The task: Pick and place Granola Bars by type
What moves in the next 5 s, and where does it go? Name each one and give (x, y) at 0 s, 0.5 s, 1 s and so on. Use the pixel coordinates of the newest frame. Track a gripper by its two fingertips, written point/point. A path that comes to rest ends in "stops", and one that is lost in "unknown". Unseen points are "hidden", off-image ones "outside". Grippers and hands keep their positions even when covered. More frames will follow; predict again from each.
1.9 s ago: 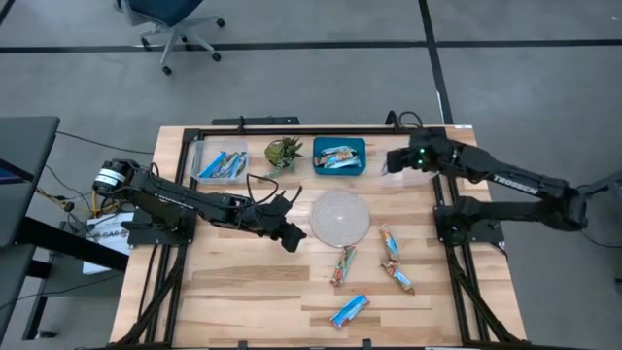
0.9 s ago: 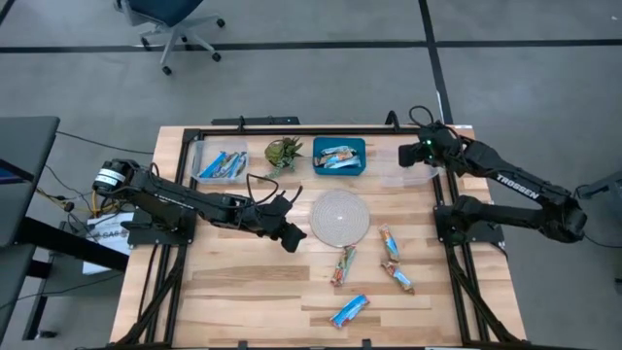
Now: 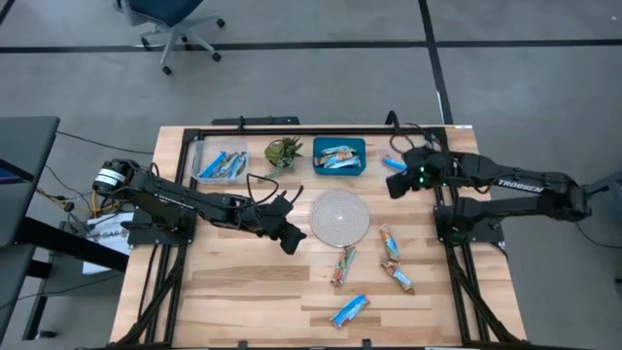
blue and brown granola bar: (398, 277) (398, 277) (398, 277) (398, 277) (398, 277) (393, 276) (385, 273) (377, 271) hidden hidden hidden
robot's right gripper: (388, 184)/(393, 181) (386, 217)/(391, 214) (391, 241)/(399, 236) (387, 248)/(397, 241) (400, 282)/(409, 275) (402, 293)/(410, 285) (401, 290)/(404, 286) (377, 295)/(379, 293) (366, 246)/(367, 245) (385, 189)/(388, 189) (399, 162)/(402, 162)

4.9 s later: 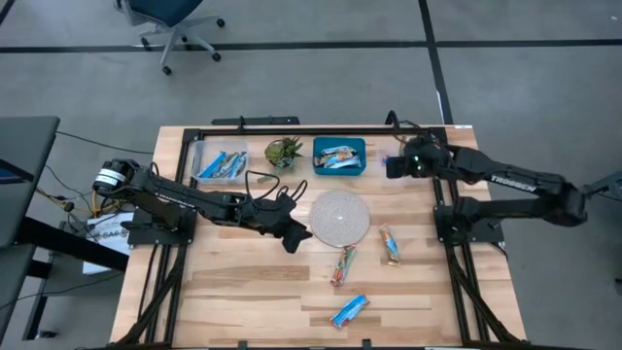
robot's left gripper: (308, 228)/(313, 234) (307, 231)/(312, 236) (313, 243)/(313, 251) (281, 232)/(281, 240) (262, 231)/(260, 240) (250, 234)/(245, 242) (247, 230)/(242, 239) (249, 216)/(246, 224) stops
robot's right gripper: (397, 165)/(400, 164) (400, 162)/(403, 162) (397, 166)/(400, 165) (395, 165)/(402, 163) (392, 166)/(403, 165) (390, 166)/(400, 165) (386, 156)/(396, 156) (381, 166)/(390, 164) (370, 195)/(379, 192) (366, 228)/(374, 225) (363, 246)/(368, 241)

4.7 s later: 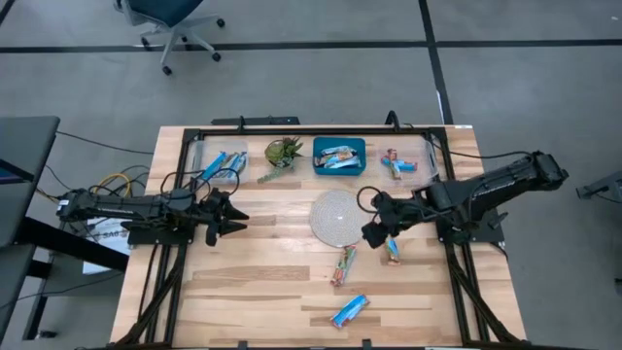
blue granola bar: (350, 311) (350, 311) (350, 311) (350, 311) (350, 312) (347, 310) (343, 306) (340, 300) (343, 266) (359, 199) (385, 161)
robot's right gripper: (364, 238)/(371, 233) (363, 250)/(369, 243) (364, 290)/(363, 278) (359, 308)/(354, 295) (359, 312)/(354, 300) (357, 311)/(354, 304) (355, 309)/(354, 305) (351, 306)/(350, 302) (351, 276)/(350, 272) (361, 207)/(362, 204) (392, 160)/(395, 158)

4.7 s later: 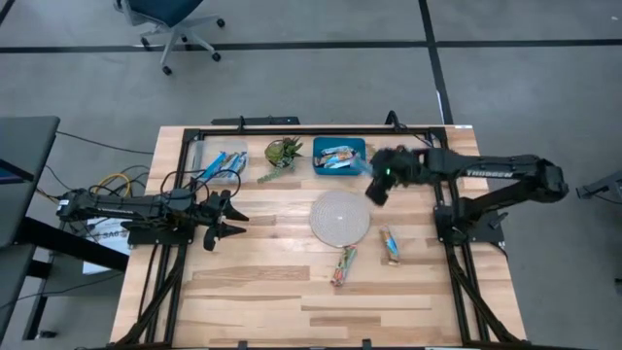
blue granola bar: (368, 168) (396, 156) (405, 158) (407, 164) stops
robot's right gripper: (373, 177)/(374, 175) (400, 160)/(402, 158) (407, 163)/(410, 162) (404, 164)/(411, 162) (376, 180)/(383, 174) (369, 239)/(366, 228) (367, 264)/(360, 255) (353, 269)/(344, 260) (349, 270)/(339, 261) (346, 269)/(339, 263) (344, 267)/(341, 265)

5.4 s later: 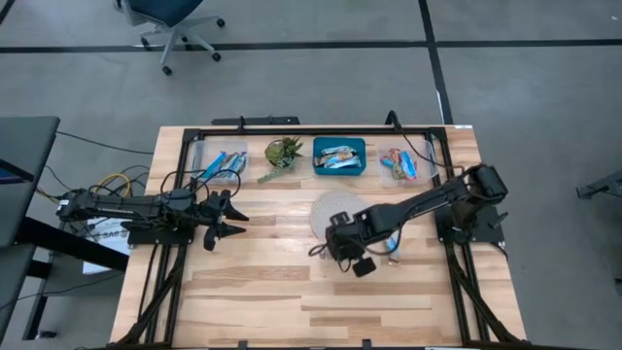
multicolored granola bar: (338, 248) (362, 209) (388, 157) hidden hidden (389, 168) (389, 168) hidden (389, 168) stops
robot's right gripper: (342, 253)/(340, 250) (363, 219)/(363, 215) (382, 166)/(384, 163) (398, 155)/(401, 154) (394, 165)/(397, 164) (387, 164)/(394, 160) (379, 160)/(387, 154) (374, 203)/(379, 194) (387, 241)/(392, 232) (388, 247)/(395, 240) (376, 247)/(384, 241)

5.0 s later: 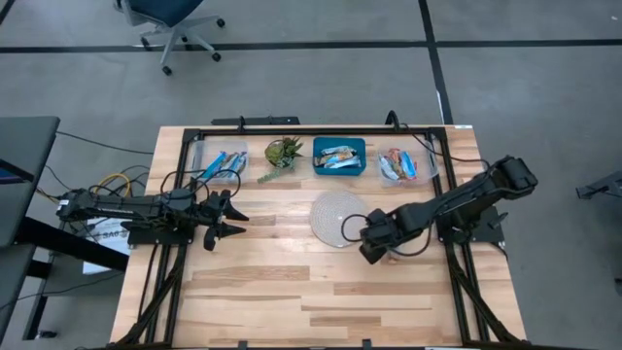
blue and orange granola bar: (390, 244) (390, 244) (392, 244) (388, 243) (382, 235) (361, 188) (343, 146) (340, 148) (339, 150) (338, 153) (337, 156)
robot's right gripper: (376, 247)/(384, 241) (388, 241)/(397, 235) (388, 241)/(397, 235) (385, 242)/(391, 239) (375, 234)/(378, 232) (354, 183)/(356, 180) (344, 151)/(345, 148) (344, 145)/(343, 142) (342, 147)/(342, 142) (335, 161)/(336, 152) (349, 202)/(350, 193)

